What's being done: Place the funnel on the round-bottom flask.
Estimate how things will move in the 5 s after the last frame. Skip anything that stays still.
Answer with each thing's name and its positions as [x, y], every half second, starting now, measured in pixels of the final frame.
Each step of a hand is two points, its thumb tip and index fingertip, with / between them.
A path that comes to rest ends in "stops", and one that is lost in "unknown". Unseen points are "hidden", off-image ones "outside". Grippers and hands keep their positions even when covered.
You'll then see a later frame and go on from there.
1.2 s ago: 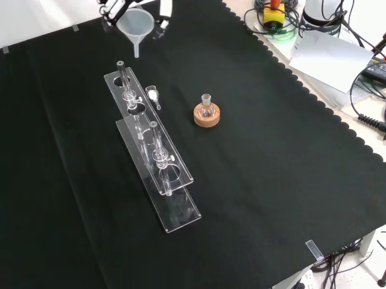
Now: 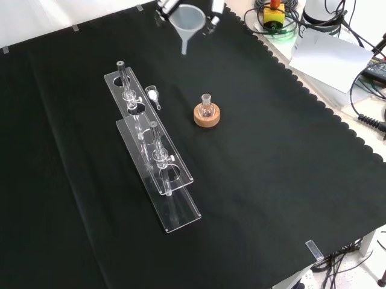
translucent plastic funnel: [187, 23] [200, 41] [205, 52] [206, 58] [207, 62] [207, 67] [207, 70] [207, 72] [207, 74] [206, 77] [205, 78]
white five-fingered robot hand: [206, 33]/[163, 20] [219, 50]/[178, 41] [222, 60]/[182, 52] [224, 65]/[184, 58] [225, 69]/[186, 62] [224, 73]/[185, 68] [224, 76]/[185, 71] [223, 78]/[185, 74] [223, 81]/[185, 77] [222, 84]/[185, 80] [221, 84]/[184, 81]

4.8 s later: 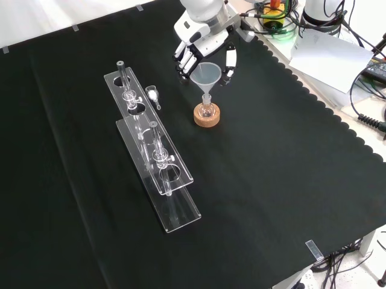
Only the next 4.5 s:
translucent plastic funnel: [206, 78] [204, 79] [204, 79] [203, 80] [203, 81] [206, 83] [208, 85] stops
white five-fingered robot hand: [222, 84]/[185, 81] [220, 84]/[183, 81] [219, 85]/[182, 82] [218, 85]/[182, 82] [218, 86]/[183, 85] [221, 89]/[186, 88] [224, 92]/[188, 91] [224, 90]/[187, 89] [228, 91]/[183, 90] [232, 86]/[183, 79]

